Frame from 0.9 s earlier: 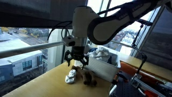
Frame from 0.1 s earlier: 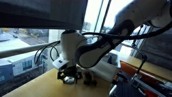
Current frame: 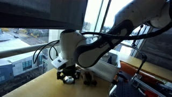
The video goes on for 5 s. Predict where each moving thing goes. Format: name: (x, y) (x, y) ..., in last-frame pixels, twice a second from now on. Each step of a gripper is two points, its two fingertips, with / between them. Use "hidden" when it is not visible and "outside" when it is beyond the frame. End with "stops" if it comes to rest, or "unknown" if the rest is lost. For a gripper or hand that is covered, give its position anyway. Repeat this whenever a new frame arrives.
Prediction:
white crumpled sock: (70, 77) (68, 77) (61, 76) (74, 46) (88, 46) (88, 50) (87, 51) hidden hidden hidden hidden
gripper: (65, 82)/(74, 82) (67, 82)/(69, 82) (61, 73)/(62, 73) (73, 40)/(73, 41) (88, 40)/(88, 41) (85, 46)/(90, 48) (78, 52)/(89, 56) (79, 58)/(90, 61) (80, 70)/(91, 72) (81, 75)/(91, 77) (83, 78)/(87, 79)

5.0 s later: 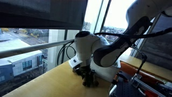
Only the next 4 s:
brown plush animal: (86, 77) (83, 75) (87, 56) (92, 38) (96, 50) (95, 52) stops
gripper: (83, 78)/(87, 79) (81, 77)/(82, 77) (77, 50)/(79, 50) (90, 37)/(91, 38) (94, 52)/(96, 53) (92, 49)/(98, 52) (92, 31)/(101, 37) (91, 29)/(100, 36) (91, 29)/(100, 36)

